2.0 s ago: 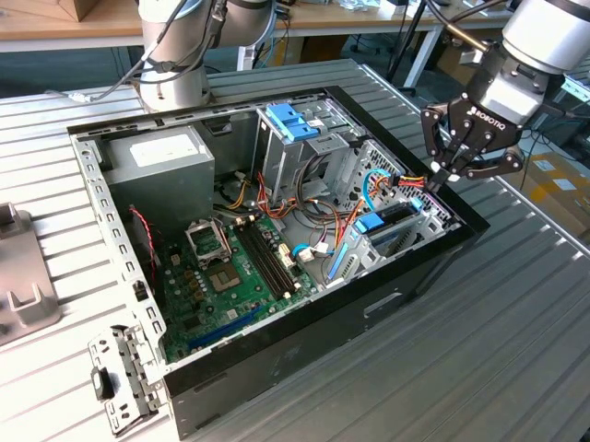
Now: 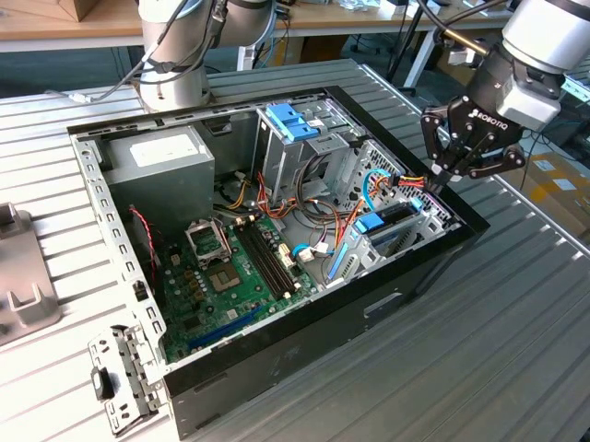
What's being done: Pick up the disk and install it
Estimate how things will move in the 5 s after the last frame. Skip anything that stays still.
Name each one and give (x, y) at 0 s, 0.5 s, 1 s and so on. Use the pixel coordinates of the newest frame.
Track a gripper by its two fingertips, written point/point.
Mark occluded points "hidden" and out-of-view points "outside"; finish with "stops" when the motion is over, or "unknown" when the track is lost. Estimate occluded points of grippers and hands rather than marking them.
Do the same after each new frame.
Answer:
gripper: (436, 185)/(436, 185) (436, 185)/(437, 185) (437, 186)/(437, 186) (437, 186)/(437, 186) (437, 186)/(438, 187) (436, 186)/(439, 187) (430, 185)/(445, 188) (426, 183)/(449, 189) (426, 182)/(449, 187) (424, 181)/(446, 187) (421, 181)/(443, 187)

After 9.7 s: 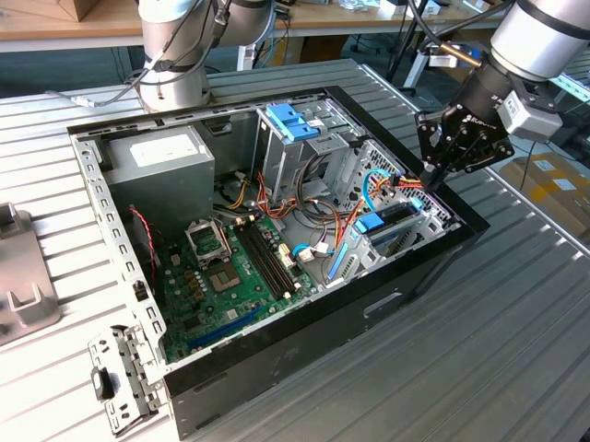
multicolored SATA power cable: (402, 182) (402, 182) (402, 182) (402, 182) (400, 180) (395, 180) (386, 180) (383, 180) (380, 180) (375, 182) (369, 184)
gripper: (427, 180)/(433, 181) (427, 180)/(432, 181) (427, 180)/(432, 181) (427, 178)/(432, 180) (426, 174)/(431, 175) (417, 175)/(422, 176) (410, 175)/(414, 176) (407, 175)/(412, 177) (404, 176)/(409, 178) (400, 178)/(405, 179) (397, 179)/(402, 180)

